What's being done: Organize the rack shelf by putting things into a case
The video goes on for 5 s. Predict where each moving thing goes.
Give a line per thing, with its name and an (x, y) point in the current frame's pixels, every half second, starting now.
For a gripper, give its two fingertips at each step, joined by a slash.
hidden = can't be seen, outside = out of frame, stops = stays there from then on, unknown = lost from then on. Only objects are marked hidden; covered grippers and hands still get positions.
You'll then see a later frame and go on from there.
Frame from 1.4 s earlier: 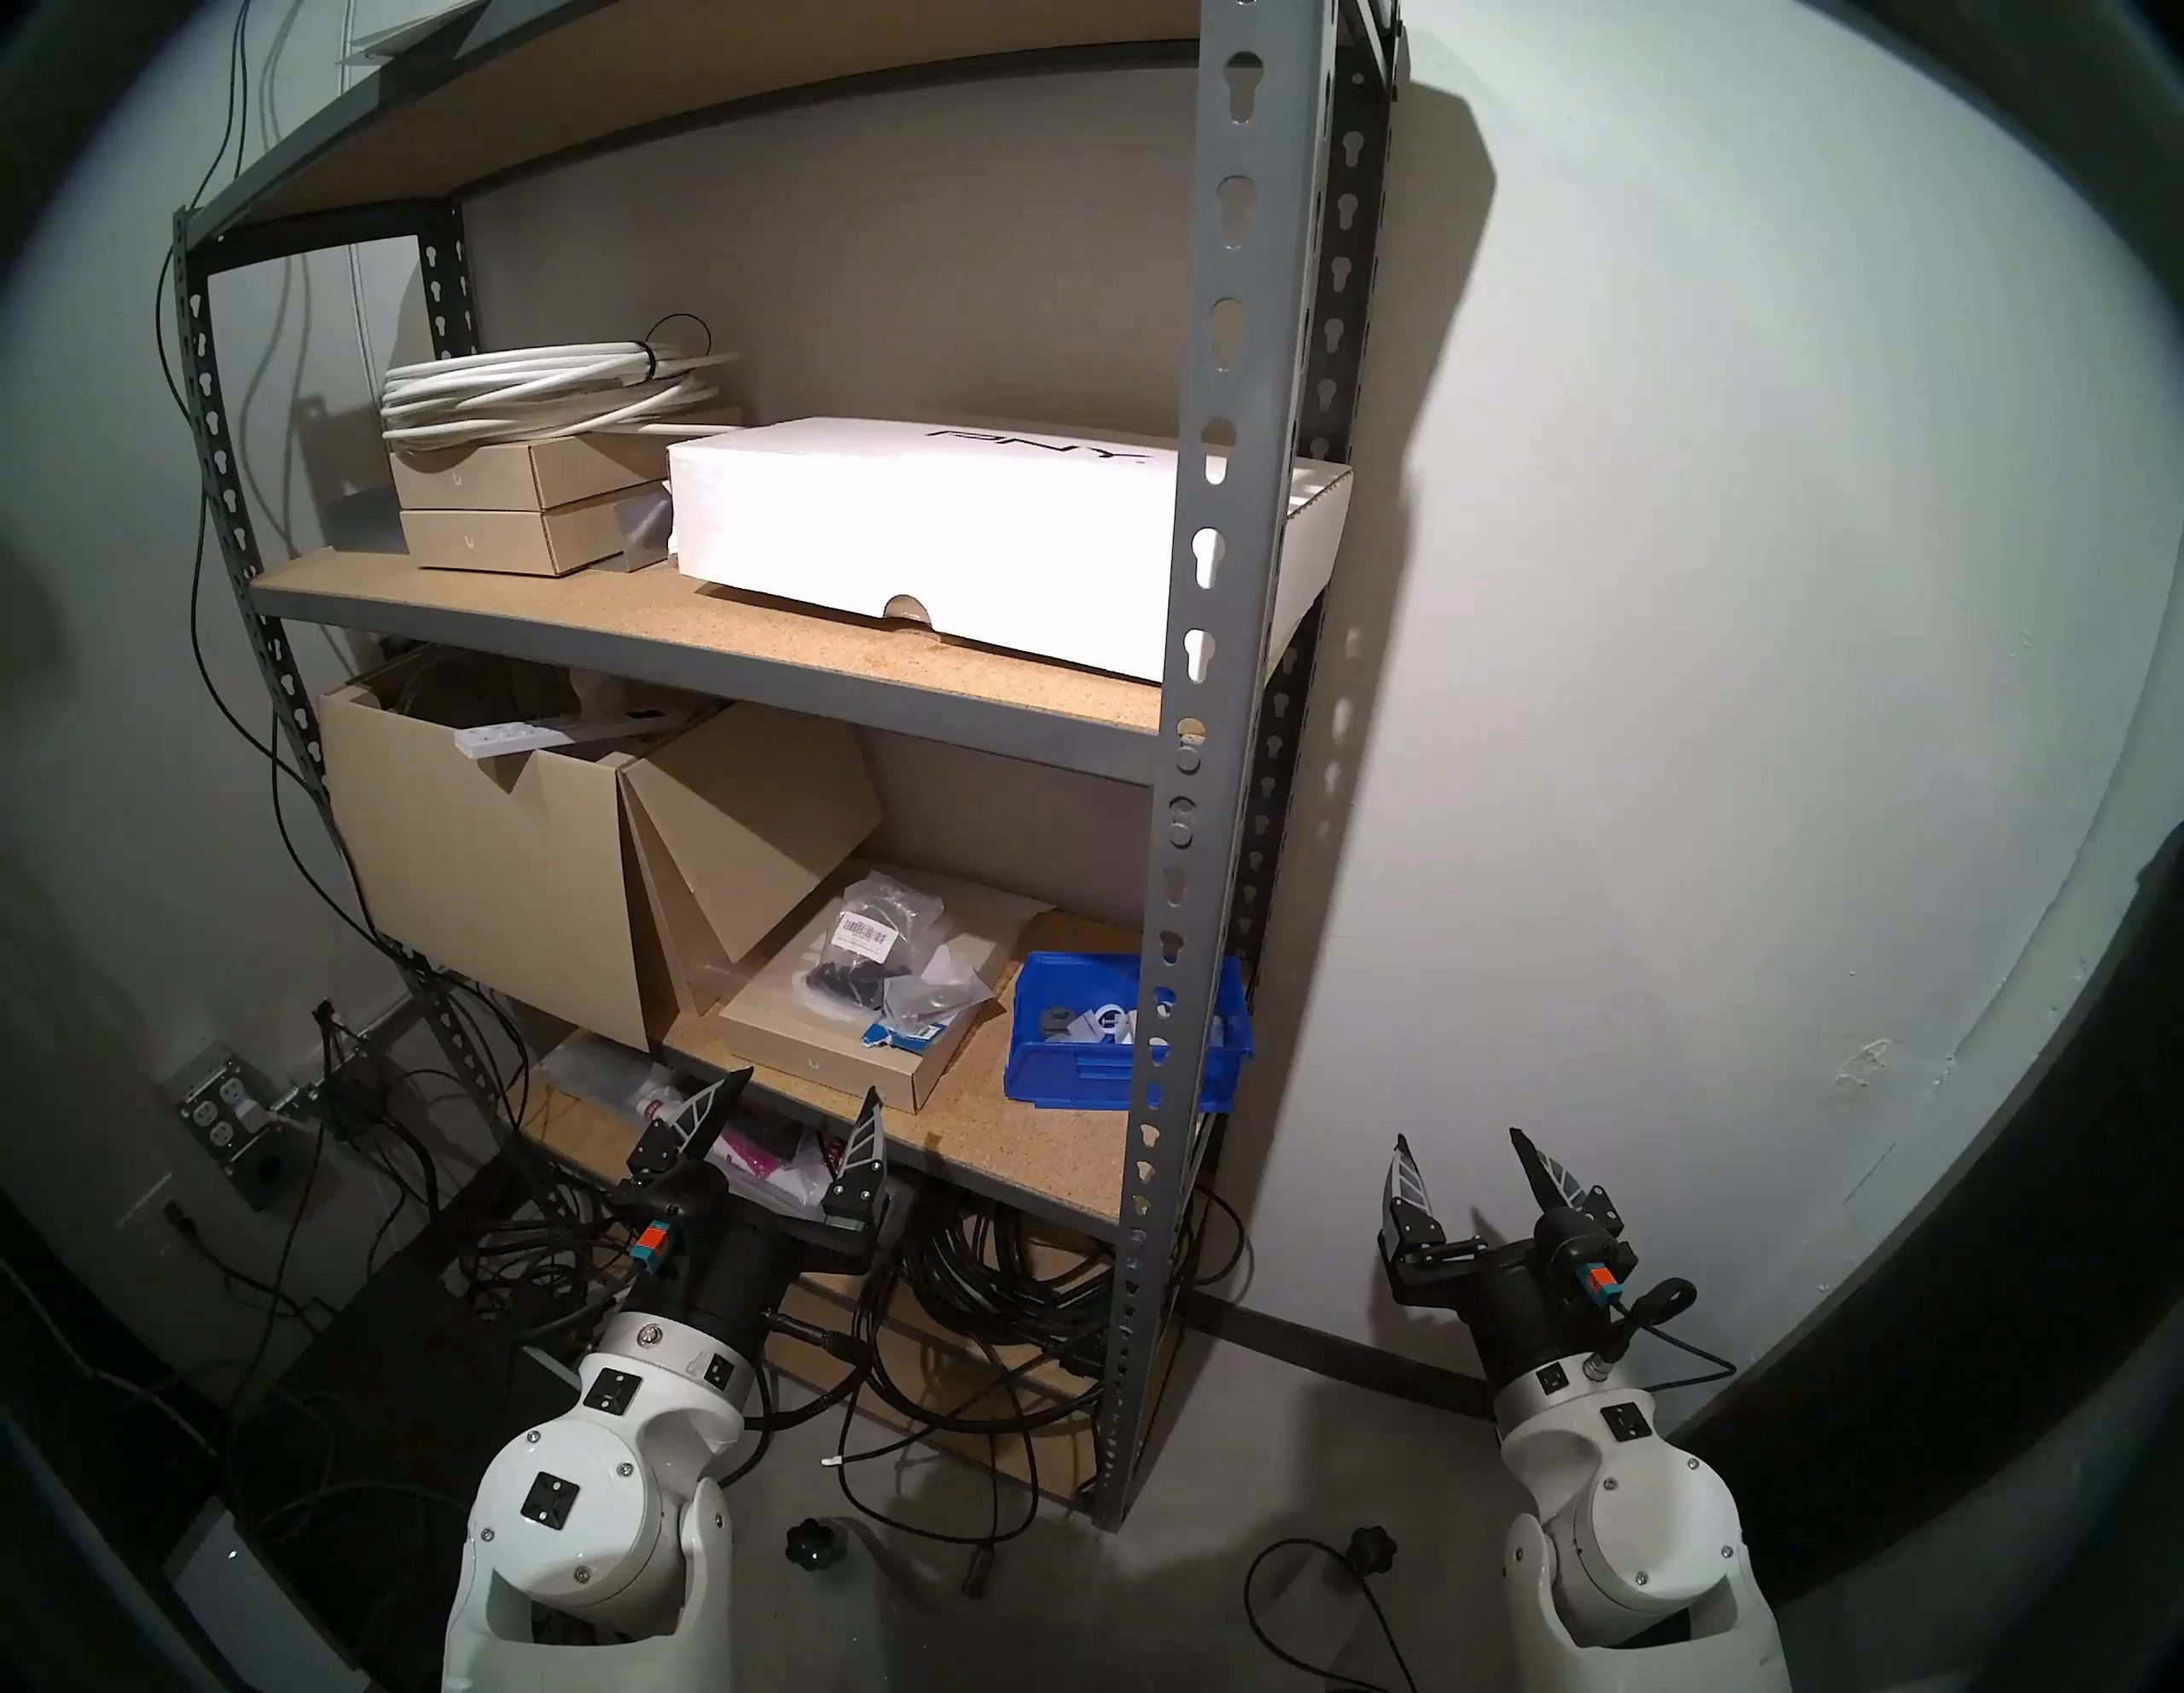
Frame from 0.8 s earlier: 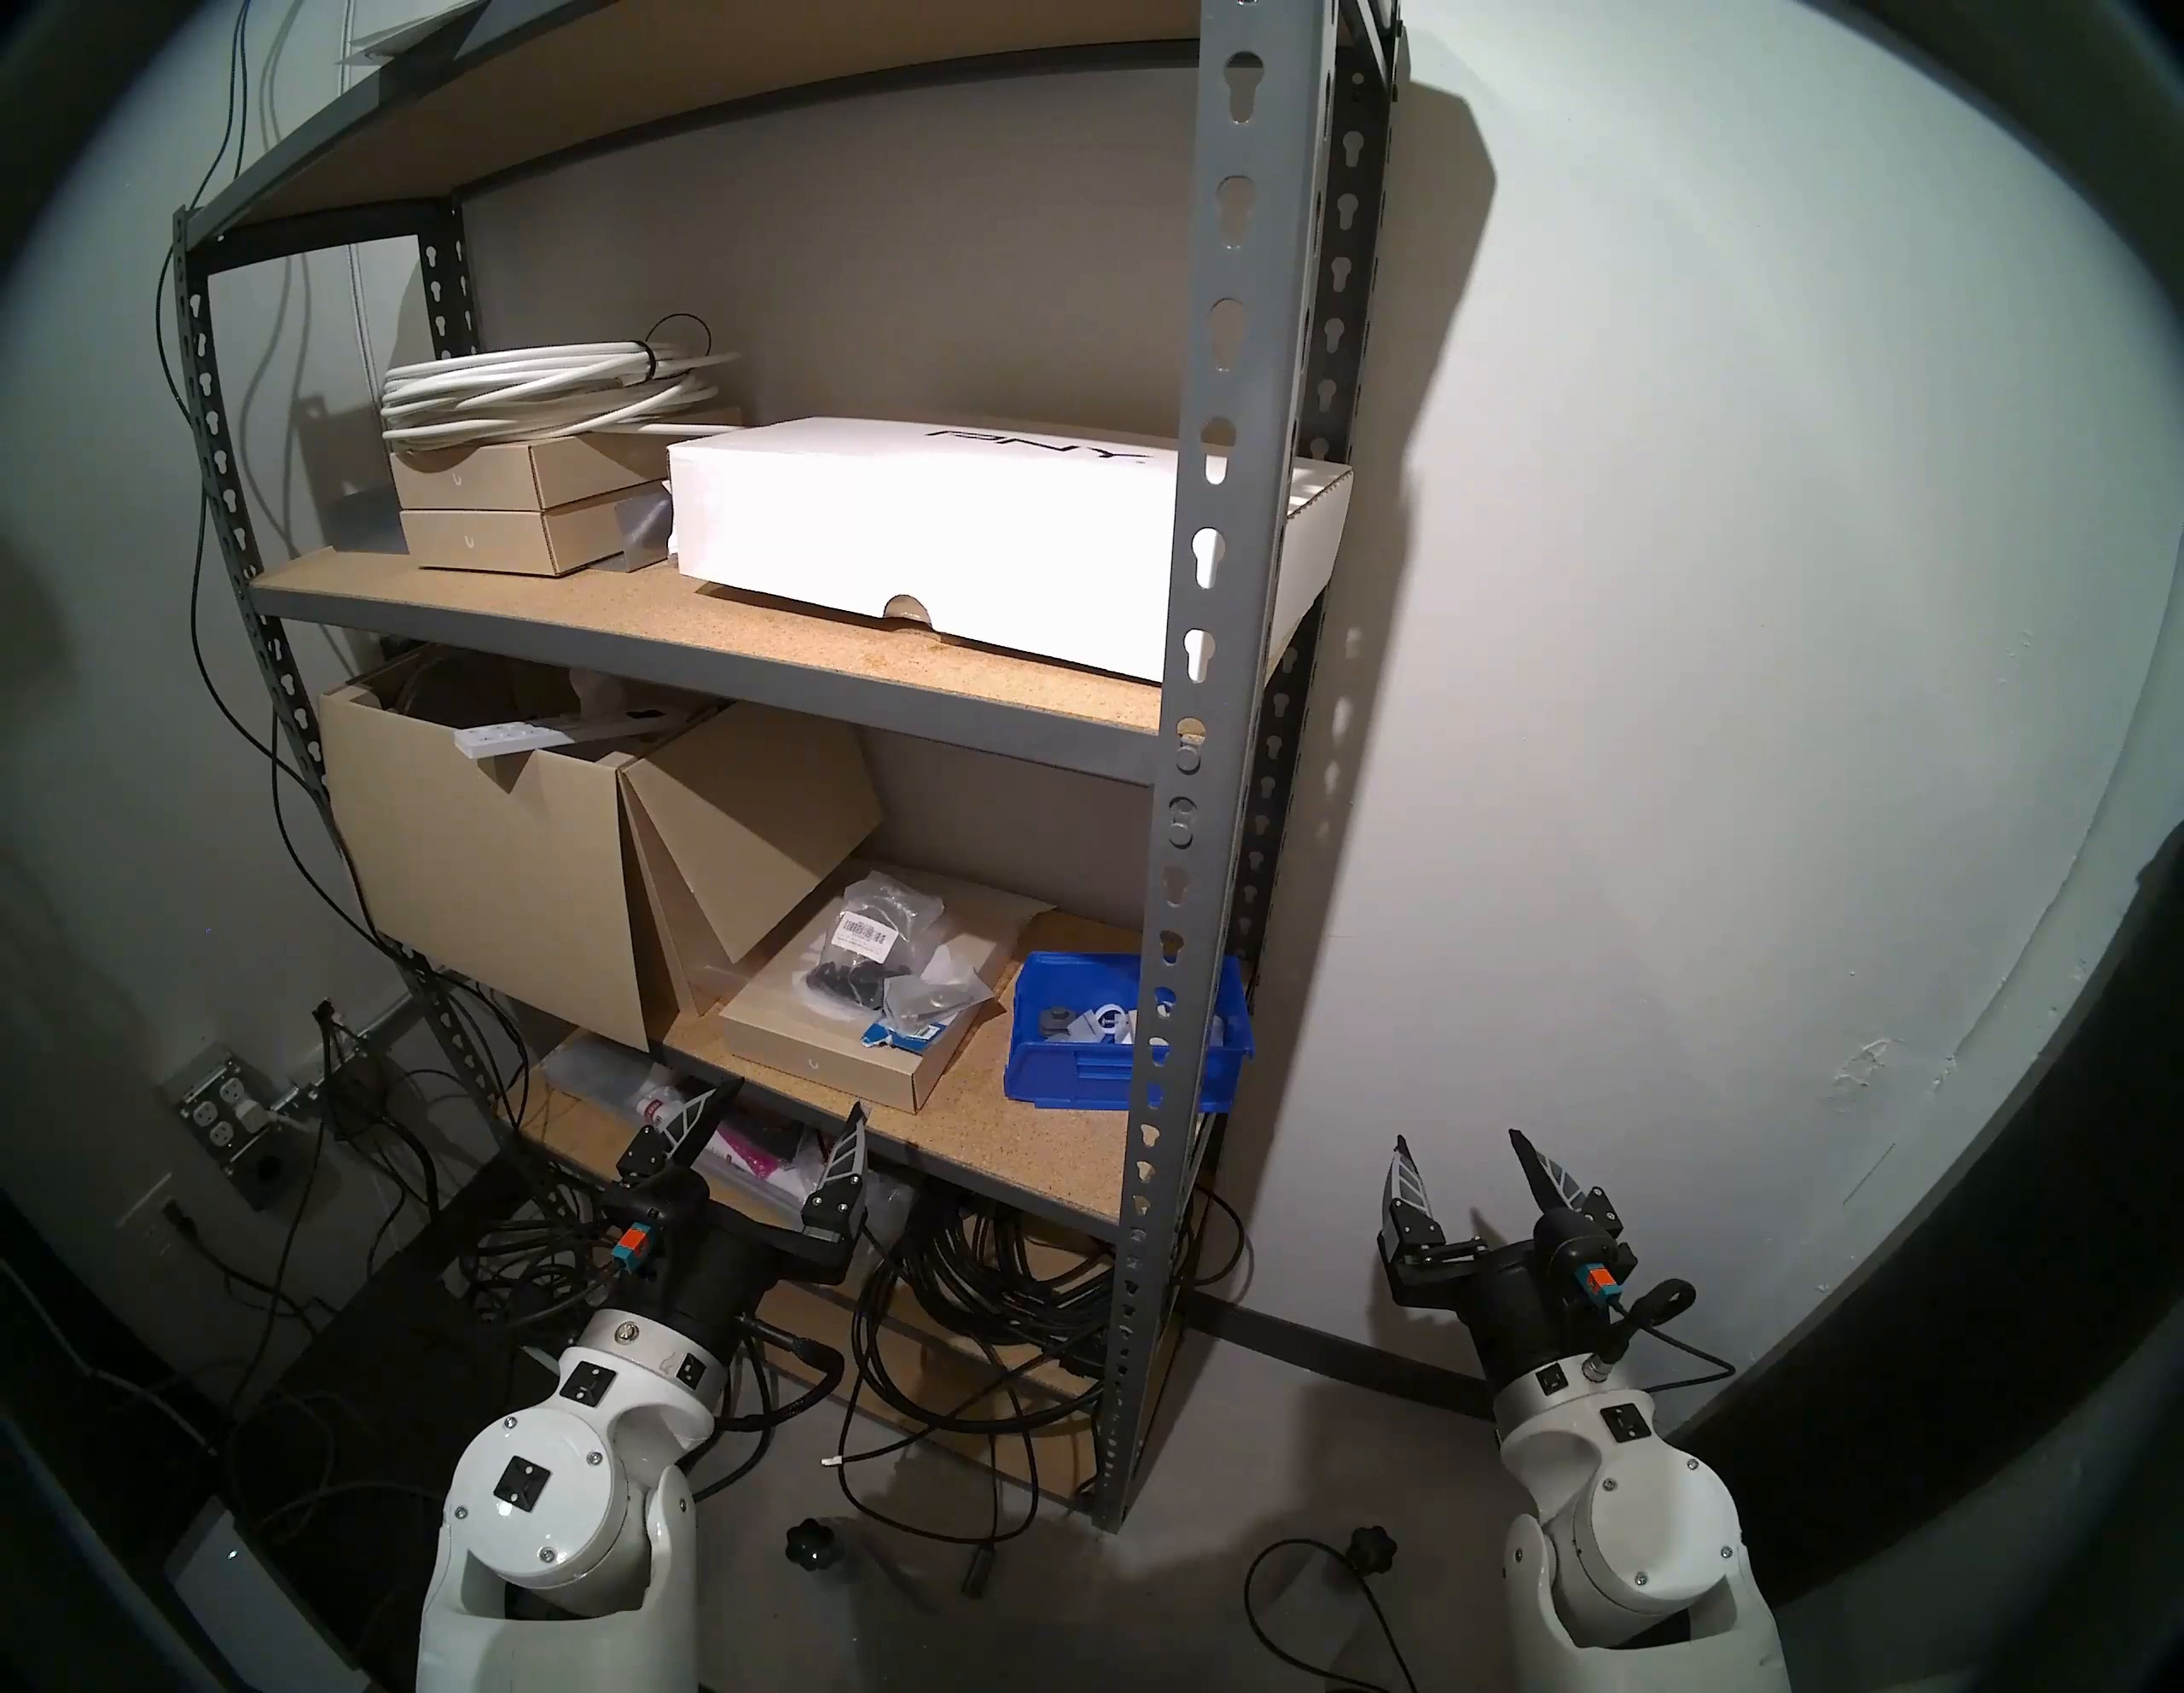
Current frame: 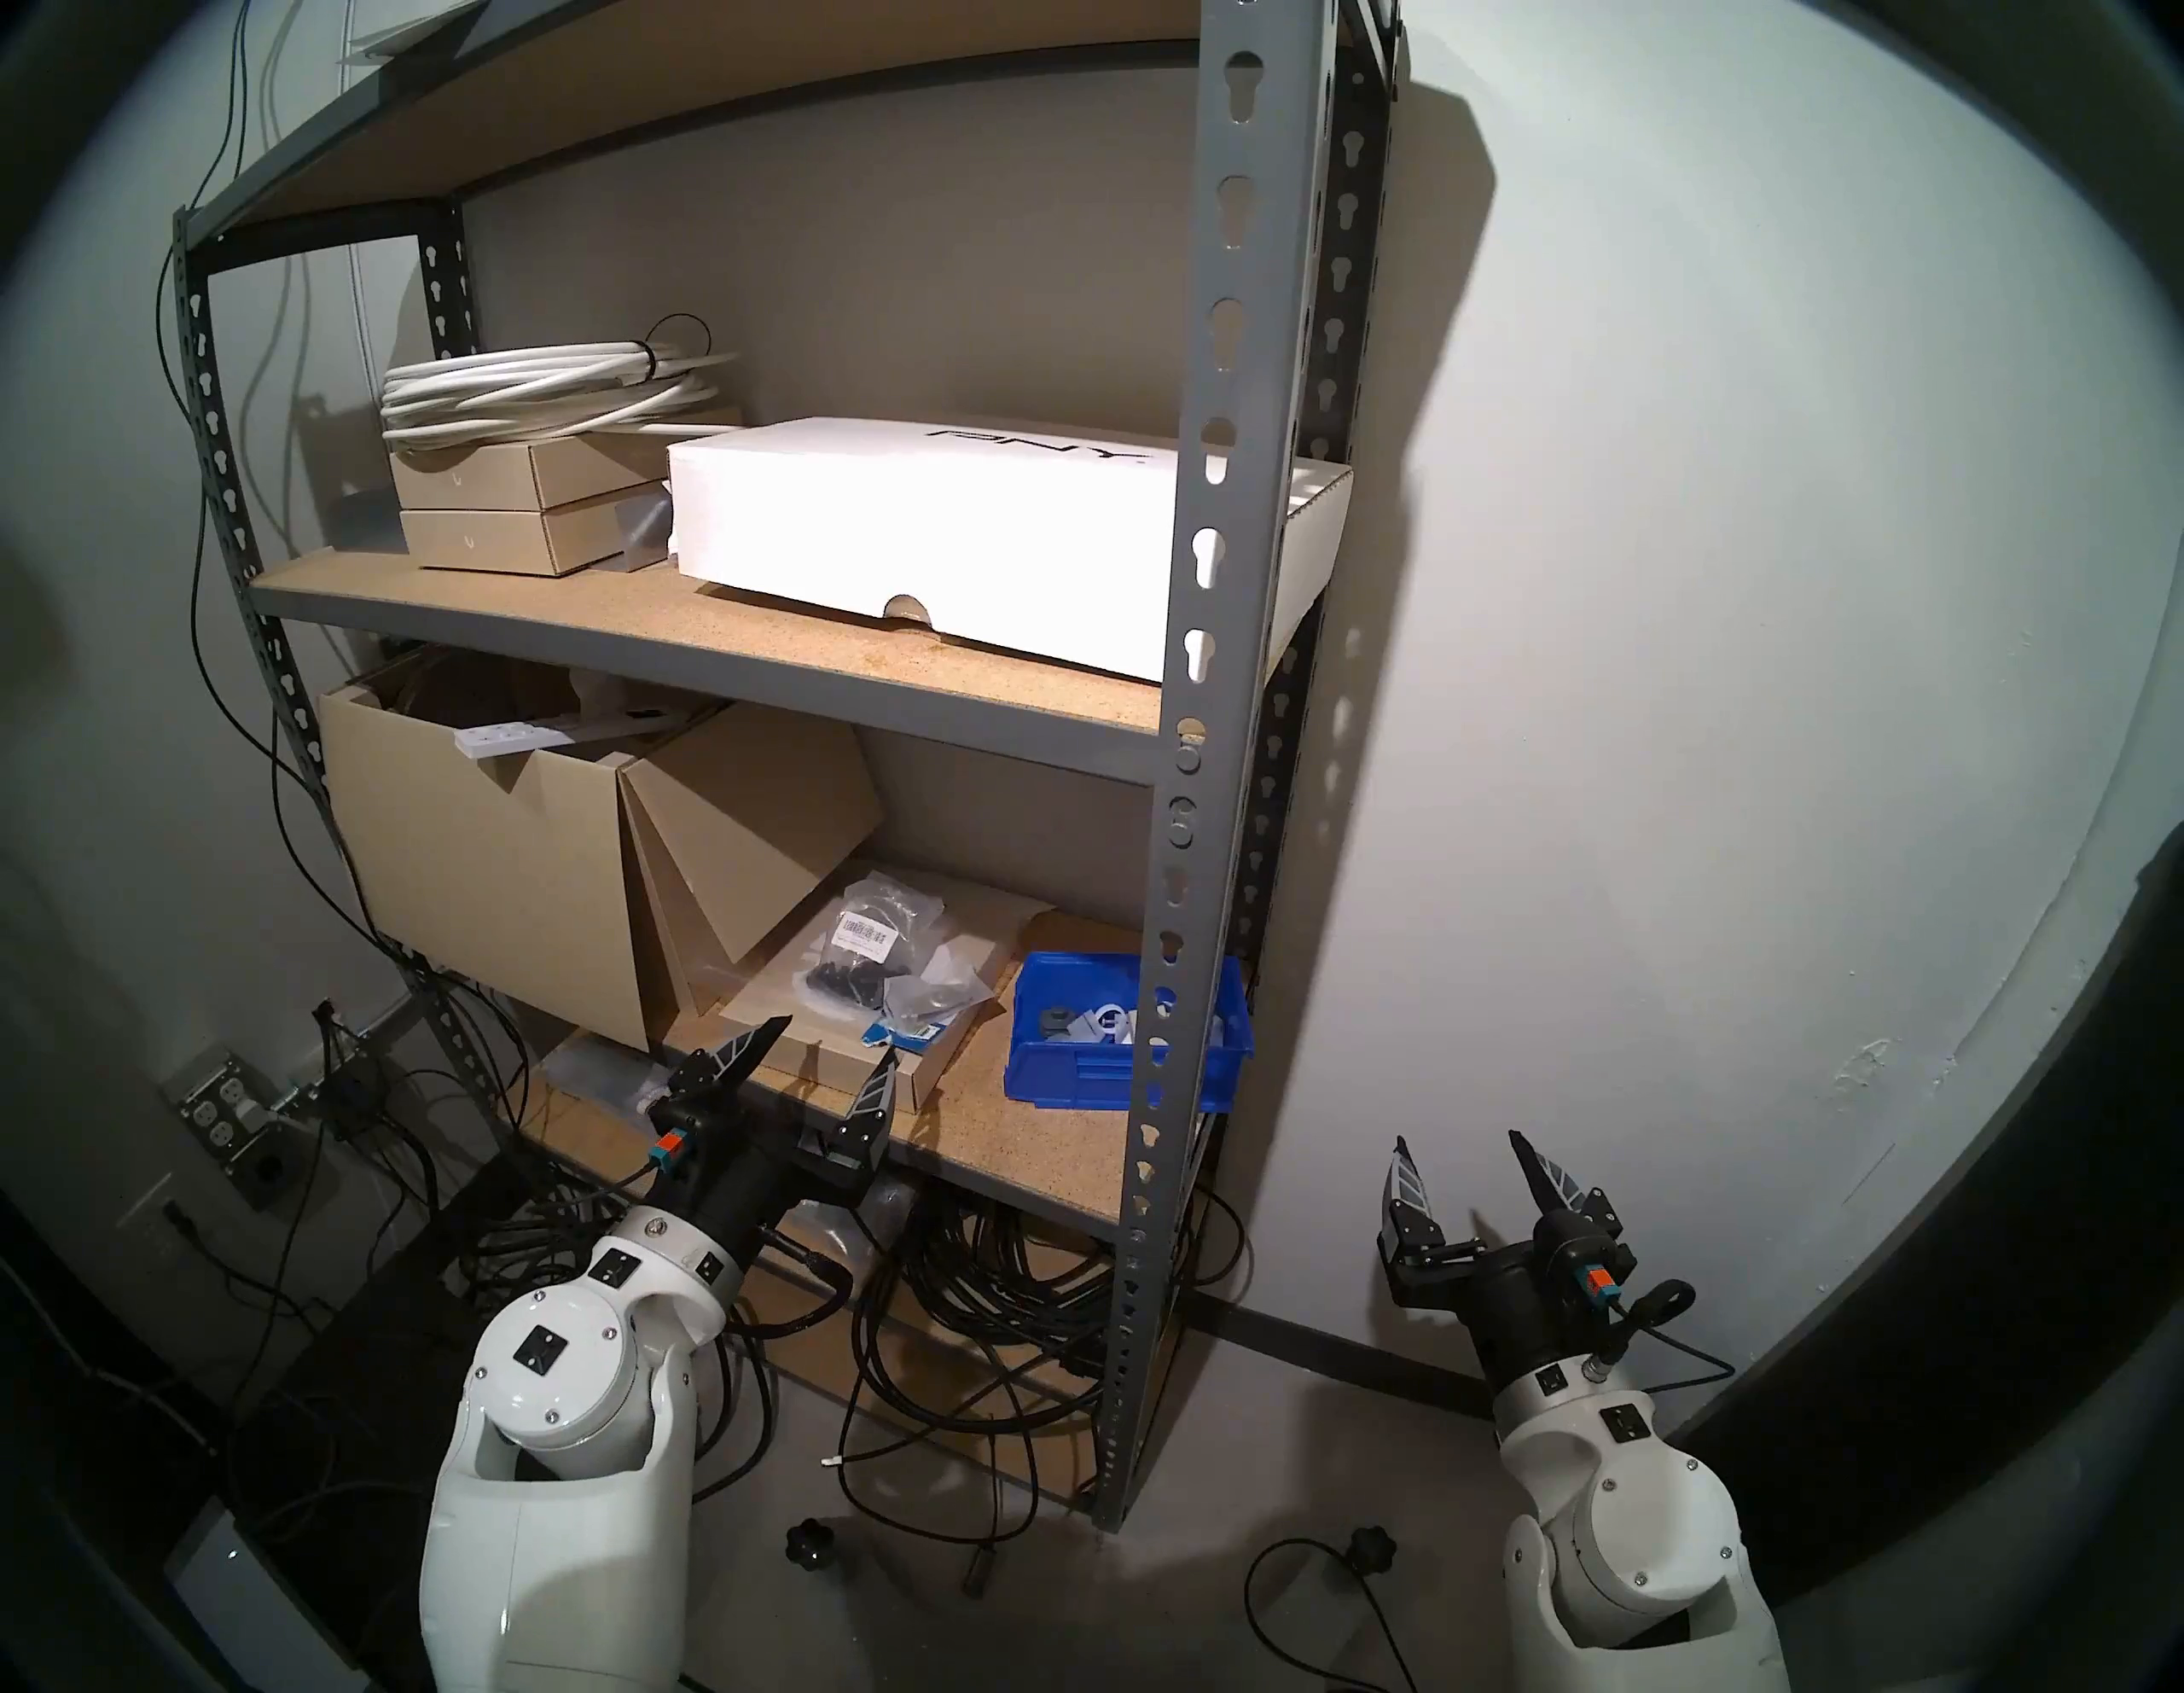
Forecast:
clear labeled bag of black parts: (870, 942) (870, 942) (870, 942) (870, 942) (870, 942) (872, 943) (875, 946) (873, 944) (901, 937) (929, 931) (966, 927)
robot's left gripper: (788, 1017)/(887, 1047) (788, 962)/(883, 987) (782, 931)/(874, 954) (794, 919)/(882, 940) (796, 932)/(882, 955) (812, 935)/(896, 956) (848, 943)/(884, 952) (839, 933)/(856, 937) (852, 914)/(854, 915) (878, 885)/(880, 886) (957, 896)/(960, 898)

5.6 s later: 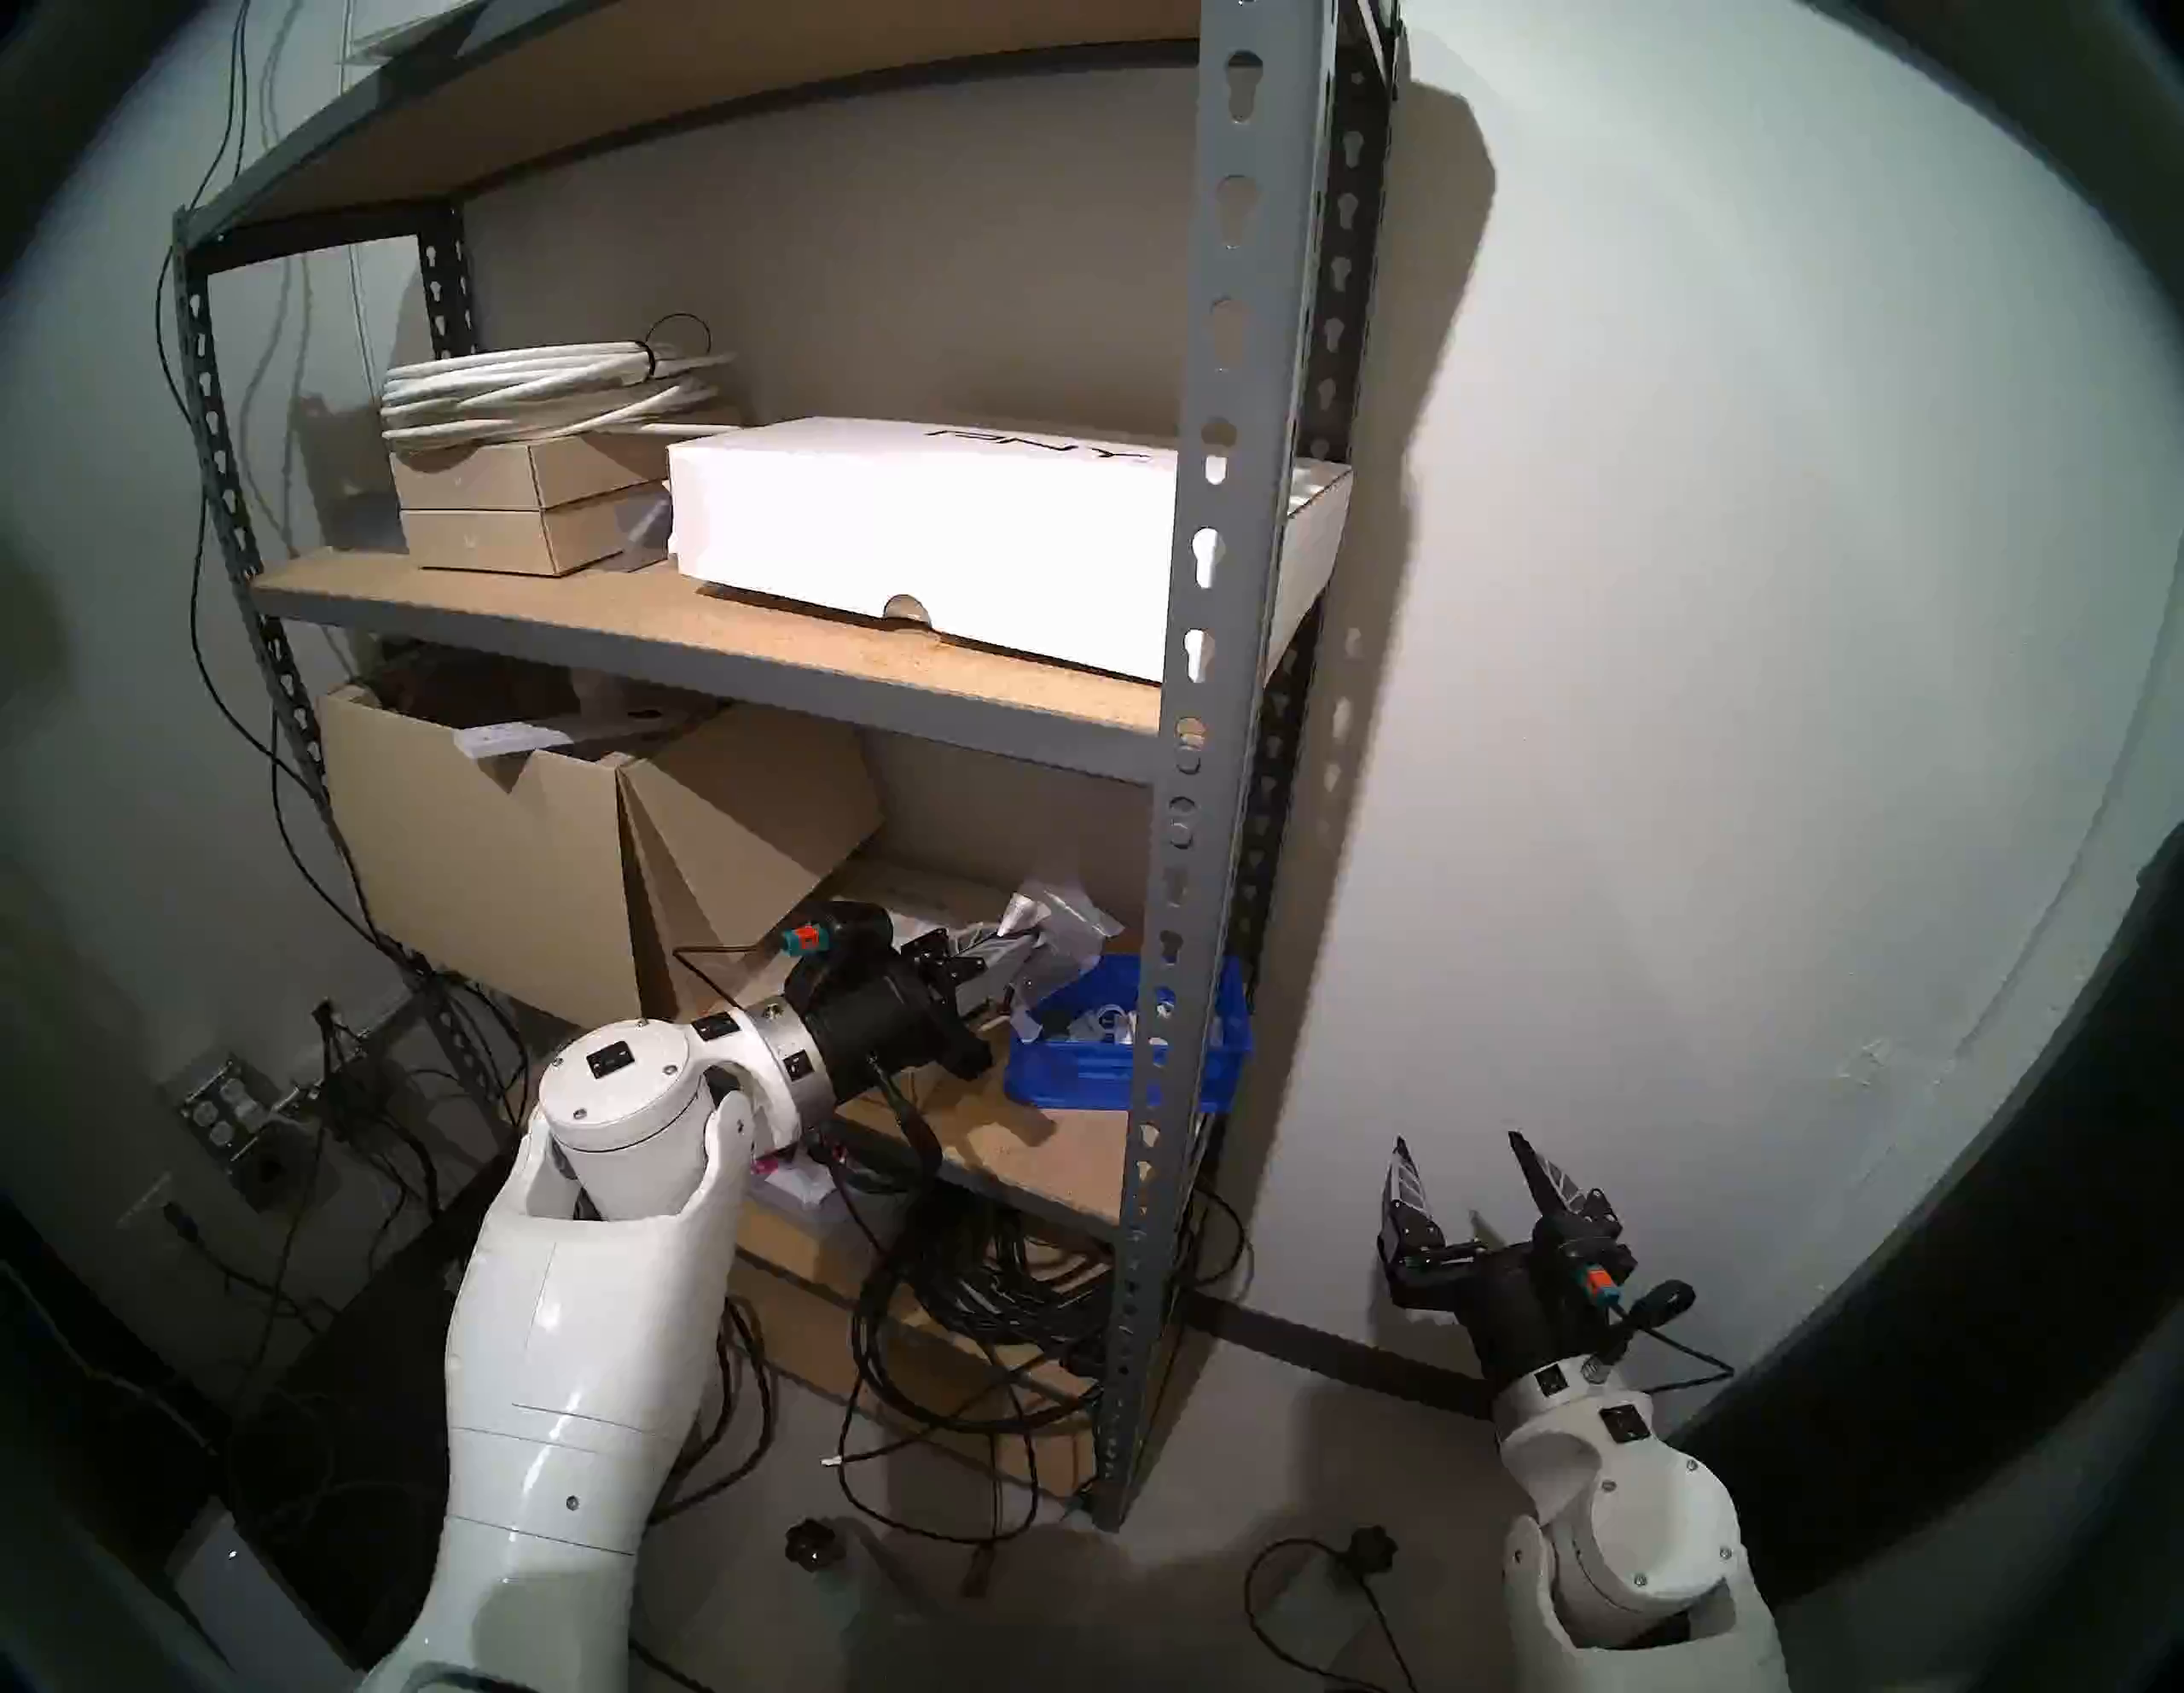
clear labeled bag of black parts: (1044, 952) (1071, 962) (1089, 972) (1100, 983) stops
robot's left gripper: (1036, 927)/(1038, 929) (1055, 954)/(1057, 957) (1074, 966)/(1076, 969) (1096, 978)/(1098, 980) (1105, 996)/(1107, 998) (1108, 954)/(1110, 957) (1113, 964)/(1115, 966) (1119, 952)/(1121, 955) (1114, 926)/(1132, 952) (1092, 889)/(1138, 951) (1013, 846)/(1072, 903)

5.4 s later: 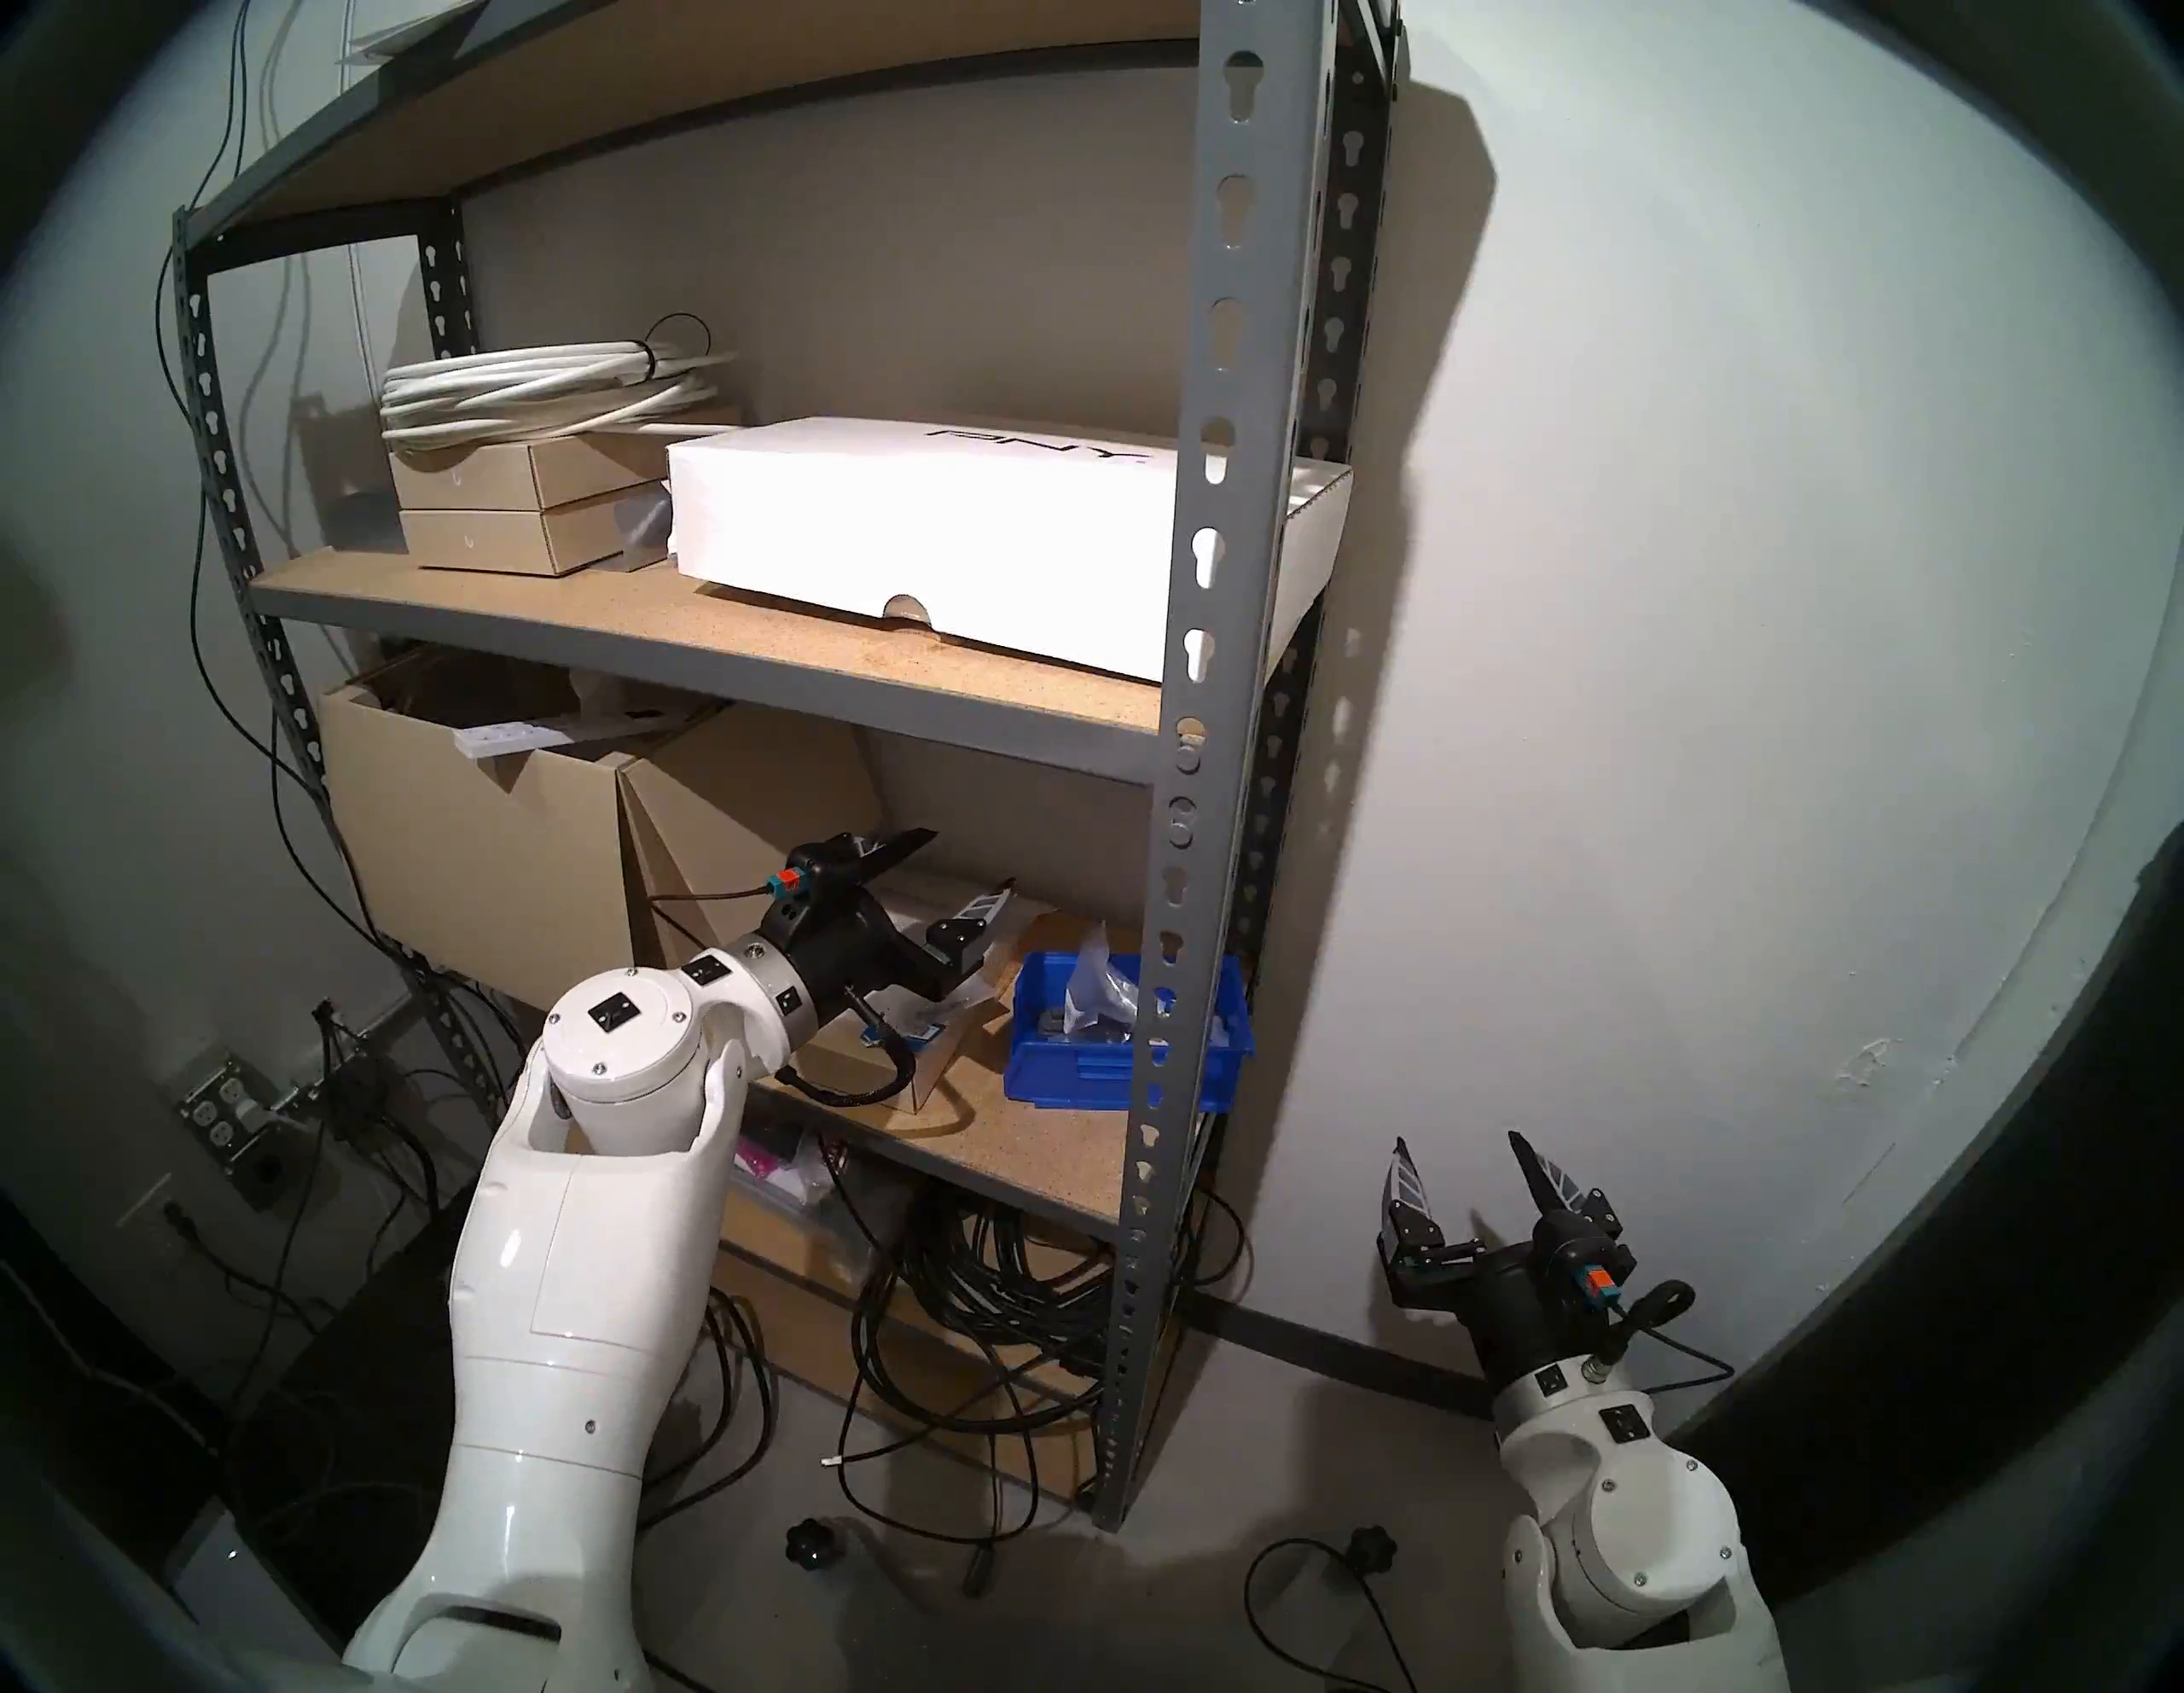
robot's left gripper: (932, 831)/(1006, 875) (861, 879)/(946, 914) (853, 959)/(931, 1001) (864, 979)/(924, 1019) (880, 981)/(940, 1026) (888, 967)/(948, 1015) (896, 971)/(956, 1017) (904, 974)/(959, 1018) (904, 971)/(947, 1006) (911, 979)/(936, 1000) (919, 983)/(923, 987)

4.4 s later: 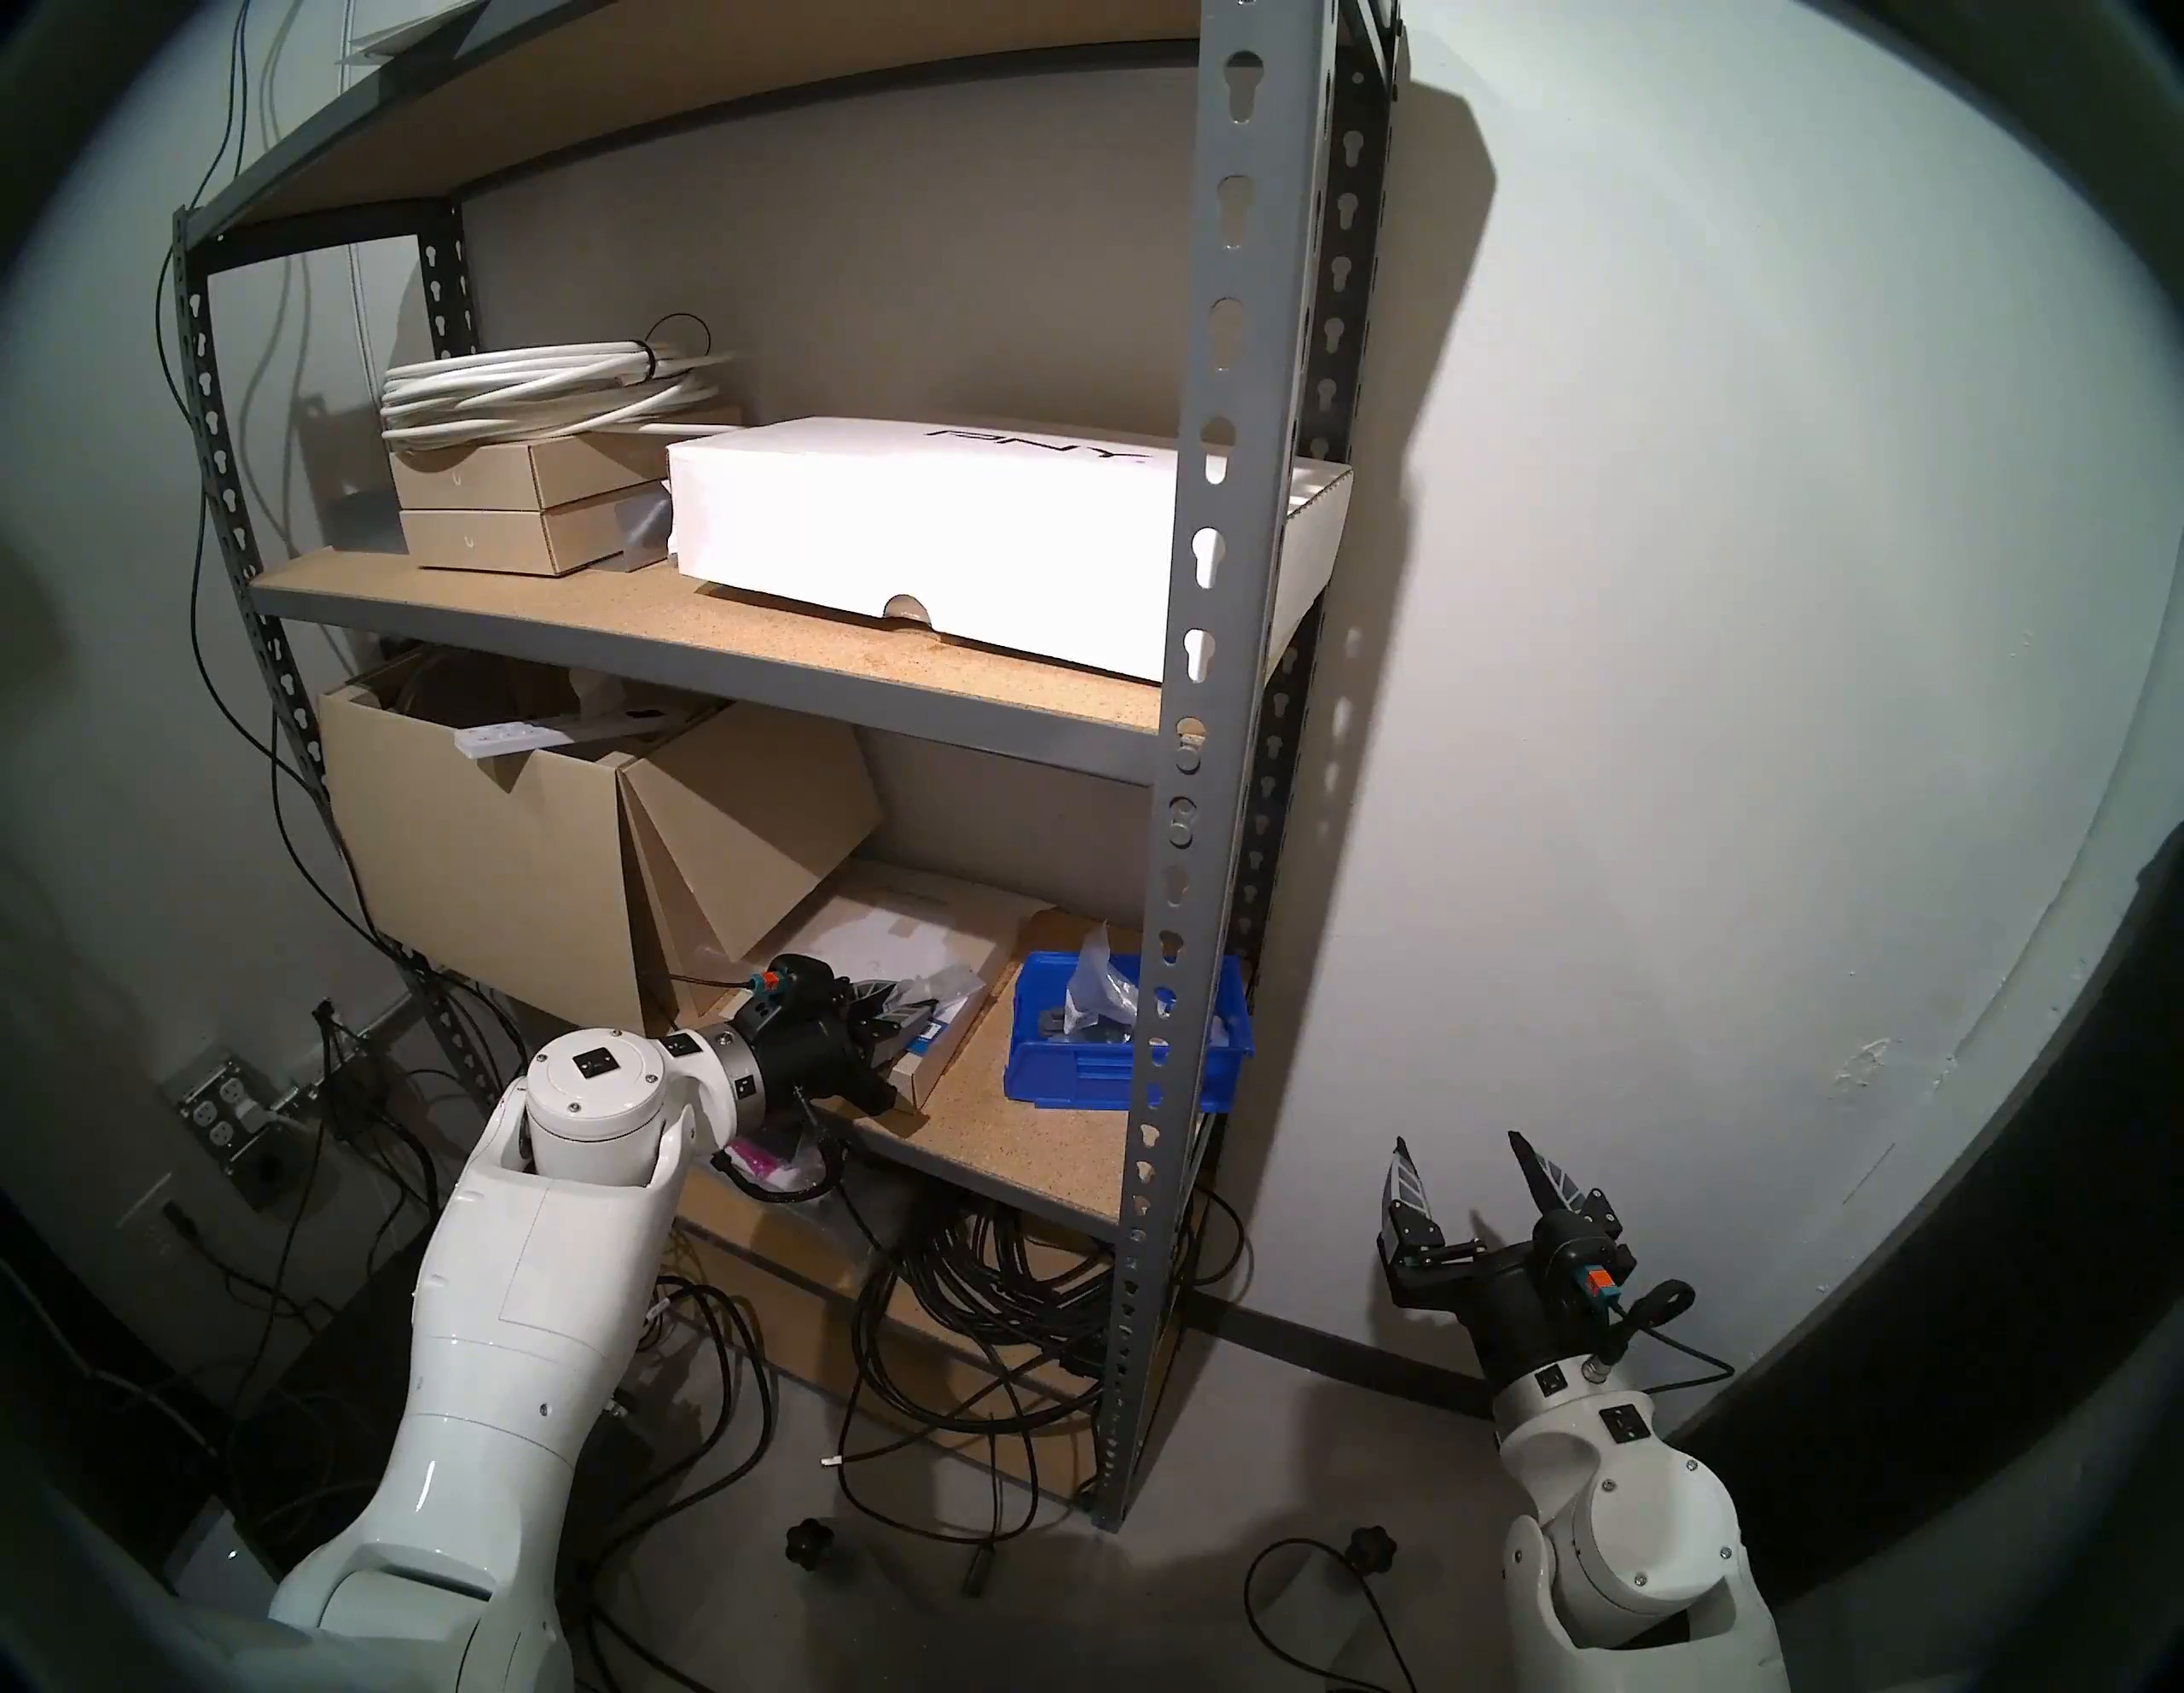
small clear bag with blue parts: (918, 1003) (908, 1003) (915, 1003) (938, 999) (1013, 984) (1042, 987) (1071, 990) (1078, 1003) stops
robot's left gripper: (911, 981)/(936, 1003) (918, 986)/(923, 990) (908, 972)/(912, 975) (934, 993)/(938, 996) (1016, 980)/(1020, 985) (1032, 1005)/(1035, 1009) (1061, 979)/(1064, 984) (1062, 1008)/(1065, 1013) (1073, 1003)/(1076, 1007) (1097, 978)/(1100, 982) (1091, 977)/(1100, 994)

